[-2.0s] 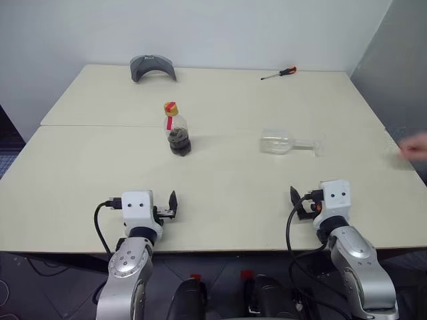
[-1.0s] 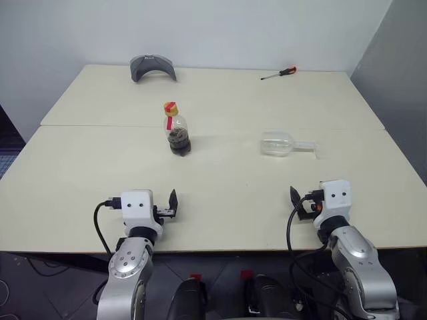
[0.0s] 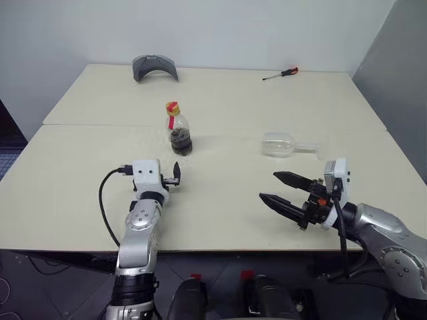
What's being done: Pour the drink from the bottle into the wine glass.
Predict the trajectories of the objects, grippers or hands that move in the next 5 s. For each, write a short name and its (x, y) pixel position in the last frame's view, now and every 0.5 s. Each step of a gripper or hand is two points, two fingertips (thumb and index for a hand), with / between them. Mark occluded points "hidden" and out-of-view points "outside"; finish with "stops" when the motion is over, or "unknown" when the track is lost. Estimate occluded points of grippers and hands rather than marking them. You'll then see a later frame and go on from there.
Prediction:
plastic bottle of dark drink: (177, 131) (177, 131) (177, 131) (178, 131) (178, 130) (179, 129) (179, 129) (183, 127) (203, 126) (216, 145) (216, 155)
yellow bottle cap with red tape: (171, 107) (171, 107) (171, 107) (171, 107) (172, 106) (172, 105) (173, 105) (177, 103) (199, 99) (212, 115) (214, 126)
left gripper: (137, 163)/(177, 161) (155, 153)/(193, 153) (153, 143)/(192, 143) (153, 135)/(191, 134) (155, 129)/(192, 128) (157, 123)/(193, 123) (167, 118)/(191, 118) (171, 115)/(196, 117) (197, 112)/(220, 122) (213, 133)/(232, 143) (218, 142)/(235, 153)
right gripper: (259, 194)/(273, 173) (257, 186)/(273, 167) (255, 182)/(272, 164) (252, 180)/(270, 164) (249, 180)/(268, 163) (247, 181)/(266, 163) (246, 180)/(265, 163) (245, 169)/(265, 152) (234, 124)/(256, 107) (212, 130)/(231, 111) (205, 120)/(224, 107)

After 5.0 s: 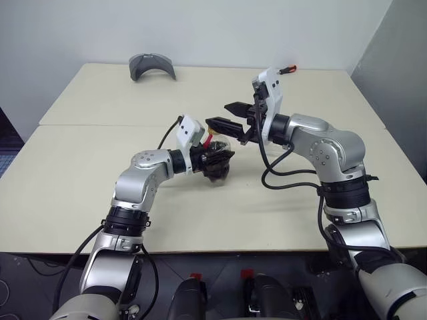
plastic bottle of dark drink: (216, 155) (218, 156) (218, 155) (217, 157) (217, 175) (218, 167) (219, 157) (219, 155) (219, 154) (219, 154) (221, 165)
yellow bottle cap with red tape: (214, 126) (218, 127) (218, 125) (217, 128) (217, 148) (216, 138) (216, 127) (216, 124) (217, 123) (218, 123) (216, 132)
left gripper: (218, 142)/(235, 153) (220, 143)/(237, 155) (220, 143)/(238, 154) (222, 146)/(236, 158) (228, 165)/(238, 180) (226, 155)/(237, 169) (223, 144)/(238, 156) (222, 142)/(238, 153) (222, 141)/(238, 153) (223, 141)/(239, 153) (230, 153)/(244, 167)
right gripper: (205, 120)/(224, 107) (205, 127)/(220, 115) (206, 125)/(216, 118) (205, 129)/(211, 121) (207, 155)/(206, 142) (206, 142)/(213, 127) (207, 127)/(222, 110) (205, 124)/(223, 107) (203, 124)/(218, 110) (204, 123)/(210, 115) (203, 135)/(205, 124)
human hand: outside outside (419, 148)/(420, 157) (413, 148)/(412, 159) (406, 145)/(408, 156) (406, 144)/(407, 155) (406, 145)/(408, 156) (408, 147)/(410, 158) outside outside outside

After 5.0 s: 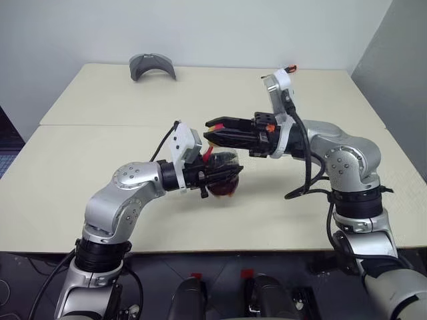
plastic bottle of dark drink: (221, 165) (225, 168) (213, 157) (212, 149) stops
yellow bottle cap with red tape: (216, 132) (222, 135) (209, 125) (207, 119) stops
left gripper: (230, 153)/(244, 167) (234, 157)/(247, 171) (218, 144)/(234, 155) (214, 138)/(231, 149) stops
right gripper: (203, 135)/(205, 124) (197, 143)/(204, 117) (200, 130)/(216, 107) (199, 124)/(220, 104) (193, 117)/(213, 98) (210, 120)/(230, 100) (222, 125)/(241, 105) (212, 124)/(231, 104) (202, 123)/(221, 103) (213, 122)/(232, 102) (227, 121)/(247, 102)

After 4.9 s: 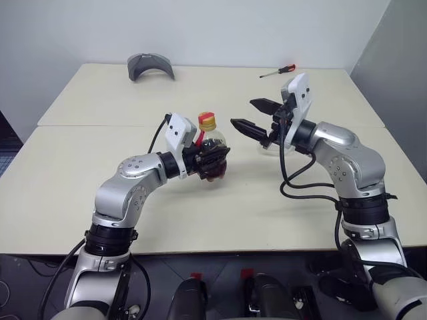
plastic bottle of dark drink: (211, 149) (211, 149) (211, 149) (211, 149) (211, 149) (212, 149) (213, 150) (216, 152) (217, 159) (216, 165) (214, 166)
yellow bottle cap with red tape: (206, 119) (206, 119) (206, 119) (206, 119) (206, 119) (207, 119) (208, 119) (212, 119) (215, 121) (227, 124) (271, 156)
left gripper: (213, 138)/(231, 149) (213, 138)/(231, 149) (213, 138)/(230, 149) (213, 139)/(230, 149) (213, 139)/(230, 149) (214, 139)/(231, 149) (215, 139)/(232, 150) (218, 141)/(235, 152) (222, 147)/(237, 160) (224, 154)/(237, 167) (222, 154)/(234, 167)
right gripper: (230, 120)/(250, 101) (216, 124)/(235, 105) (208, 126)/(226, 107) (210, 124)/(228, 105) (202, 128)/(218, 108) (196, 126)/(213, 106) (198, 120)/(206, 110) (201, 120)/(208, 111) (205, 124)/(210, 113) (217, 128)/(221, 117) (262, 157)/(270, 150)

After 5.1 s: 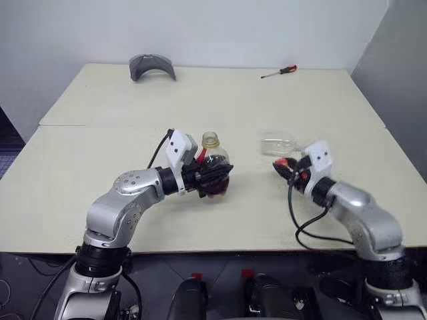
plastic bottle of dark drink: (213, 165) (218, 162) (220, 163) (221, 163) (181, 144) (133, 130) (120, 132) (124, 136) stops
yellow bottle cap with red tape: (282, 164) (300, 173) (302, 173) (302, 173) hidden (302, 173) (302, 173) (302, 173) (302, 173) (302, 173) hidden
left gripper: (221, 153)/(234, 166) (225, 150)/(239, 163) (228, 151)/(241, 163) (228, 151)/(242, 164) (173, 133)/(195, 139) (118, 124)/(144, 123) (101, 126)/(129, 123) (97, 131)/(136, 129) (91, 136)/(136, 134) (129, 158)/(168, 162) (200, 165)/(222, 183)
right gripper: (272, 164)/(282, 158) (295, 173)/(306, 171) (297, 174)/(309, 172) (286, 175)/(322, 170) (237, 169)/(258, 151) (194, 168)/(212, 144) (187, 163)/(206, 140) (189, 160)/(208, 138) (189, 159)/(209, 137) (213, 164)/(233, 142) (265, 169)/(284, 147)

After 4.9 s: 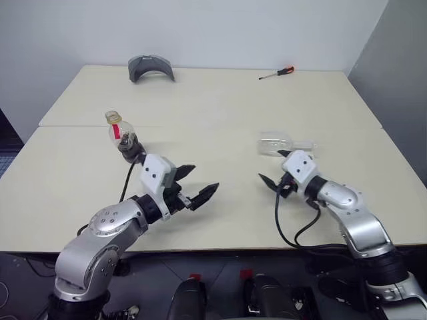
plastic bottle of dark drink: (126, 137) (126, 137) (126, 137) (126, 137) (126, 137) (118, 141) (121, 139) (123, 138) (123, 138) (123, 140) (117, 142)
yellow bottle cap with red tape: hidden (302, 173) (302, 173) (302, 173) (302, 173) (295, 171) stops
clear wine glass: (288, 145) (288, 145) (288, 145) (288, 145) (286, 142) (271, 128) (234, 118) (222, 122) (226, 127) (232, 133) (221, 130)
left gripper: (196, 166)/(220, 183) (216, 162)/(234, 184) (215, 158)/(234, 178) (214, 155)/(234, 175) (214, 153)/(235, 172) (209, 156)/(232, 174) (173, 171)/(200, 180) (157, 175)/(187, 181) (158, 175)/(189, 181) (160, 174)/(190, 180) (161, 171)/(191, 177)
right gripper: (258, 173)/(277, 151) (292, 154)/(310, 131) (295, 153)/(309, 128) (292, 153)/(302, 128) (294, 146)/(298, 135) (279, 132)/(282, 125) (237, 132)/(242, 128) (220, 137)/(227, 135) (224, 141)/(230, 140) (228, 147)/(235, 145) (217, 144)/(224, 141)

